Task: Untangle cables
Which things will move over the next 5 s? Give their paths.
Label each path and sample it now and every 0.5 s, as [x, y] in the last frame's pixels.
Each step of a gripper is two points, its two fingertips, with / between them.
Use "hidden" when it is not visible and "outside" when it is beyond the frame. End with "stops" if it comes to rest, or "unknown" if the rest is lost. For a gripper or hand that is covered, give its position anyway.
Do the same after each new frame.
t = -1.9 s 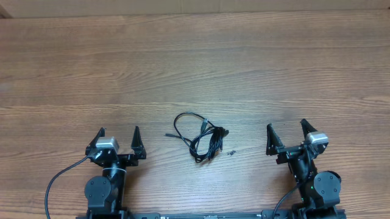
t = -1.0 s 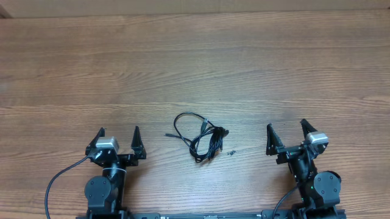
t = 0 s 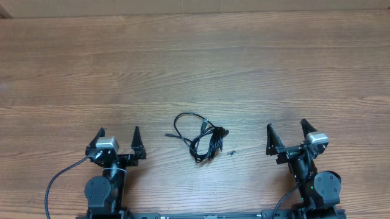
robot's left gripper: [105, 129]/[136, 127] [105, 129]/[136, 127] [104, 129]/[136, 127] [109, 130]/[140, 130] [108, 134]/[140, 134] [106, 138]/[139, 137] [104, 130]/[137, 127] [108, 129]/[140, 124] [112, 129]/[142, 124] [127, 125]/[155, 125] [143, 123]/[170, 129]

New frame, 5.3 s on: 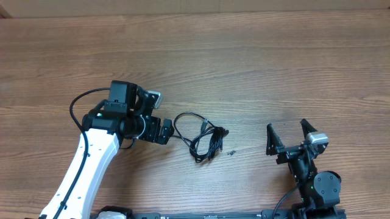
robot's left gripper: [147, 125]/[173, 131] [147, 125]/[173, 131] [147, 125]/[173, 131] [147, 125]/[173, 131] [147, 123]/[173, 129] [147, 122]/[173, 129] [151, 126]/[176, 135] [160, 129]/[184, 140] stops
robot's right gripper: [270, 126]/[301, 121] [270, 126]/[301, 121] [270, 126]/[301, 121] [270, 126]/[301, 121] [270, 126]/[301, 121] [270, 126]/[301, 121] [270, 126]/[301, 121] [270, 126]/[301, 121] [271, 125]/[302, 119] [279, 126]/[311, 121] [259, 104]/[286, 105]

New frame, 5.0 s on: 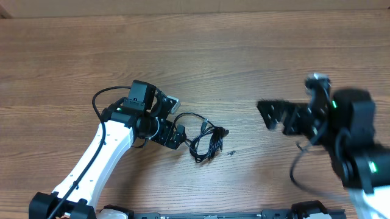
black cable bundle: [204, 137] [204, 137] [204, 137] [204, 137] [204, 139] [202, 136] [200, 115] [199, 84] [203, 52] [204, 46] [199, 52]
robot's left gripper: [161, 129]/[185, 139] [152, 123]/[179, 130] [144, 120]/[171, 125] [145, 120]/[172, 126] [146, 121]/[173, 126] [146, 123]/[173, 129] [175, 127]/[192, 142] [176, 123]/[191, 144] [167, 101]/[191, 113] [157, 93]/[184, 93] [172, 87]/[195, 96]
robot's right gripper: [259, 104]/[286, 105] [225, 113]/[238, 123] [210, 137]/[232, 145] [209, 132]/[227, 140] [215, 139]/[227, 144] [214, 141]/[215, 141] [210, 106]/[211, 106] [210, 94]/[210, 94] [224, 52]/[224, 52] [223, 52]/[223, 53] [222, 57]/[222, 57]

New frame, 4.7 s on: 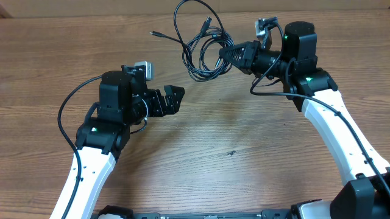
black cable bundle: [204, 46] [196, 55] [188, 64] [188, 66] [186, 67] [182, 71] [181, 76] [186, 80] [186, 82] [179, 85] [168, 87]
robot's left gripper: [158, 92]/[184, 90] [174, 81]/[197, 93] [176, 77]/[197, 86] [186, 81]/[187, 81] [186, 78]/[187, 79] [173, 81]/[174, 82] [174, 88]/[175, 88] [183, 92]/[183, 92] [185, 93]/[185, 93] [175, 92]/[175, 92] [163, 95]/[163, 94]
robot's right gripper: [223, 54]/[223, 54] [219, 60]/[219, 61] [205, 70]/[205, 70] [204, 71]/[204, 71] [202, 67]/[214, 76] [204, 76]/[218, 83] [192, 92]/[203, 93] [199, 93]/[204, 93] [204, 95]/[204, 95] [202, 98]/[203, 98] [201, 97]/[201, 97]

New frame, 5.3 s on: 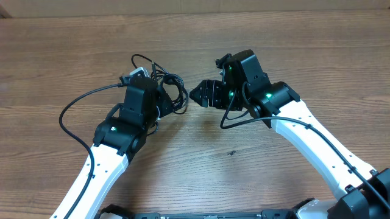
black cable bundle: [166, 87] [176, 82] [182, 83] [181, 87] [172, 94] [165, 99] [173, 102] [190, 101] [198, 100] [195, 101] [189, 101]
robot's left gripper: [164, 94]/[164, 94] [175, 88]/[176, 88] [184, 92]/[185, 92] [180, 96]/[181, 96] [166, 101]/[167, 101] [155, 105]/[155, 105] [172, 101]/[172, 101] [185, 108]/[185, 108] [197, 106]/[197, 106] [182, 107]/[182, 107] [184, 106]/[184, 106]
robot's right gripper: [192, 96]/[210, 99] [196, 97]/[206, 98] [200, 97]/[203, 98] [201, 100]/[201, 100] [200, 101]/[200, 101] [198, 101]/[203, 101] [194, 99]/[211, 102] [200, 99]/[217, 99] [212, 100]/[220, 99] [214, 100]/[219, 100] [210, 102]/[224, 99]

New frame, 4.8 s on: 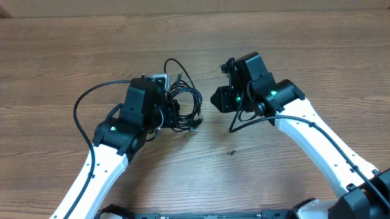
black cable bundle: [183, 102] [197, 100] [196, 101] [186, 102] [179, 107] [178, 109] [179, 109] [189, 110] [204, 112] [194, 111] [188, 109]
robot's left gripper: [177, 106]/[177, 106] [191, 106]/[191, 106] [191, 106]/[191, 106] [173, 108]/[174, 108] [166, 112]/[166, 112] [163, 119]/[163, 119] [165, 113]/[165, 113] [184, 111]/[185, 111] [193, 112]/[194, 113] [175, 107]/[175, 107] [164, 111]/[165, 111]
robot's right gripper: [213, 101]/[221, 100] [211, 102]/[219, 101] [215, 101]/[215, 101] [212, 102]/[212, 102] [212, 102]/[212, 102] [212, 99]/[217, 104] [203, 97]/[229, 105] [207, 112]/[229, 101] [214, 109]/[220, 105] [218, 108]/[218, 108] [214, 97]/[214, 97]

